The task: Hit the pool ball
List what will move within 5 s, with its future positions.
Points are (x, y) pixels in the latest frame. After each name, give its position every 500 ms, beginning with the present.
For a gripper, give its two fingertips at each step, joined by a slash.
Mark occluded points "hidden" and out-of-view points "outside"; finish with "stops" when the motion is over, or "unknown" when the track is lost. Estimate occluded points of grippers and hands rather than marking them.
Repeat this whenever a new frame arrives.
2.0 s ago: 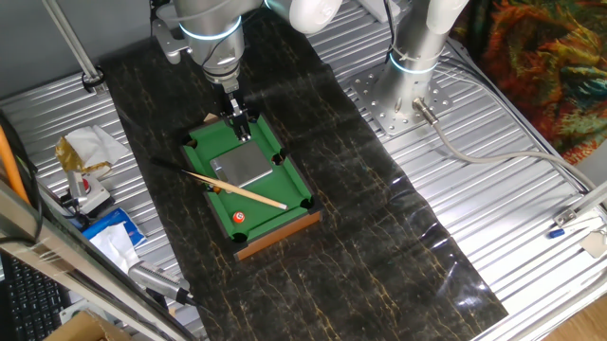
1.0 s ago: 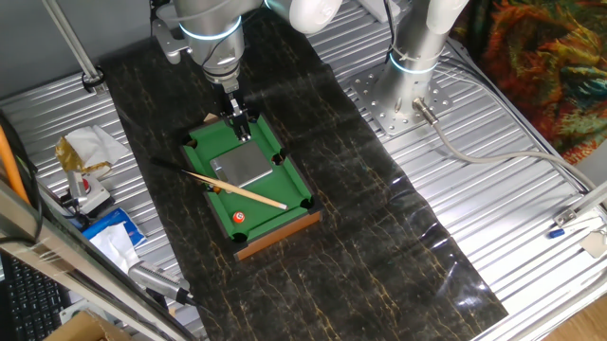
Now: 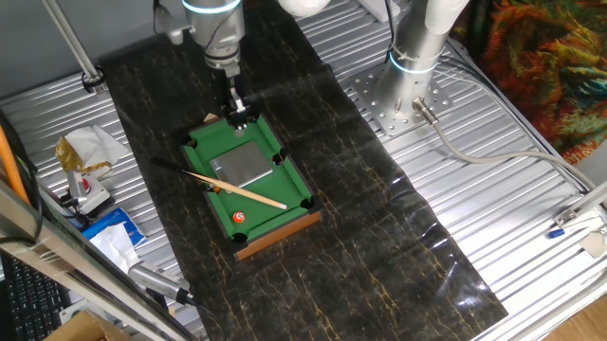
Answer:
gripper: (238, 133)/(229, 121) (232, 129)/(231, 128) (222, 128)/(222, 128) (199, 118)/(199, 118) (167, 114)/(167, 114) (168, 119)/(168, 119) (150, 134)/(150, 134) (149, 143)/(146, 133) (149, 160)/(147, 140) (138, 177)/(136, 155) (138, 180)/(135, 159)

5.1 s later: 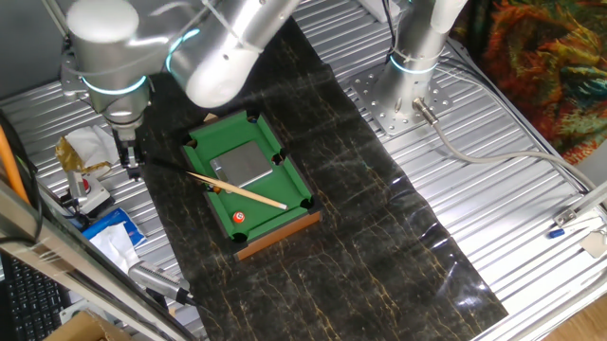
gripper: (138, 180)/(135, 159) (139, 176)/(133, 163) (144, 174)/(132, 166) (159, 177)/(142, 176) (180, 173)/(158, 181) (198, 165)/(183, 181) (207, 162)/(198, 180) (209, 161)/(202, 180) (208, 159)/(200, 180) (185, 132)/(176, 152) (164, 116)/(154, 135)

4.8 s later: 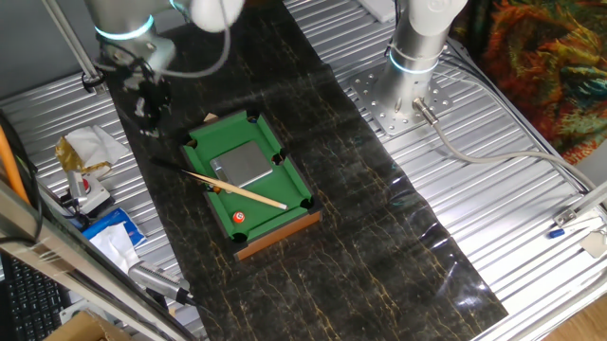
gripper: (165, 116)/(155, 135) (168, 130)/(160, 144) (173, 148)/(166, 161) (167, 150)/(159, 163) (162, 159)/(153, 172) (166, 174)/(157, 187) (165, 171)/(156, 184) (179, 160)/(165, 178) (189, 159)/(175, 177) (191, 159)/(177, 176) (189, 164)/(179, 176)

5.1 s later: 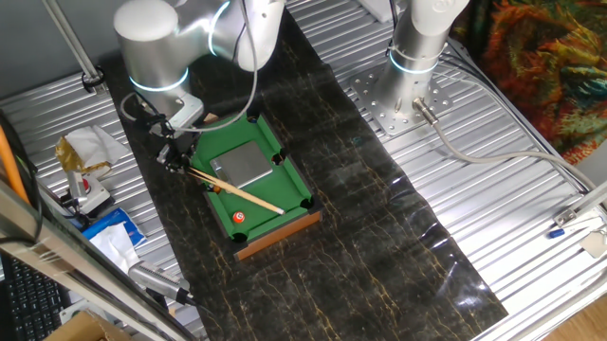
wooden cue stick with black handle: (219, 183) (216, 179) (213, 174) (211, 161) (209, 149) (210, 145) (211, 143) (218, 135) (224, 134) (227, 135) (229, 138)
gripper: (188, 165)/(180, 174) (185, 167)/(181, 172) (179, 153)/(175, 158) (181, 137)/(175, 141) (188, 115)/(182, 118) (200, 105)/(194, 106) (212, 100)/(205, 101) (219, 91)/(212, 92) (224, 88)/(217, 89) (226, 88)/(219, 89) (227, 93)/(221, 94)

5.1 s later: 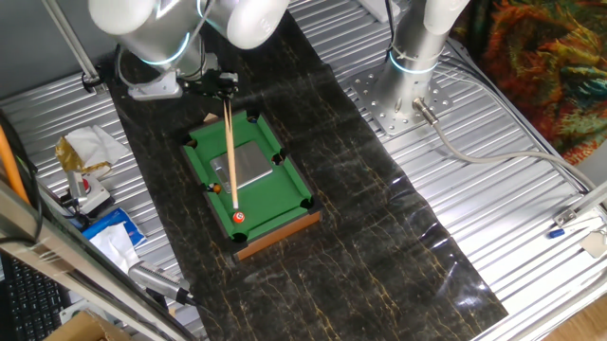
wooden cue stick with black handle: (230, 139) (227, 142) (224, 146) (222, 149) (229, 140) (230, 139) (230, 135) (230, 135) (230, 134) (227, 134) (221, 134)

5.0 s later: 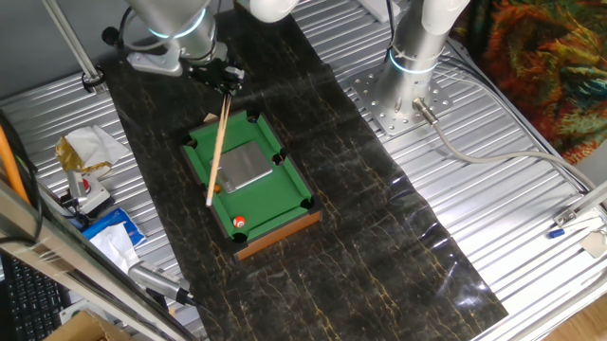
wooden cue stick with black handle: (221, 134) (223, 135) (233, 131) (240, 126) (239, 126) (237, 128) (235, 131) (235, 132) (235, 131) (239, 131) (242, 131)
gripper: (230, 90)/(224, 89) (232, 90)/(225, 90) (237, 84)/(231, 84) (241, 80)/(235, 80) (241, 81)/(234, 81) (238, 86)/(232, 86) stops

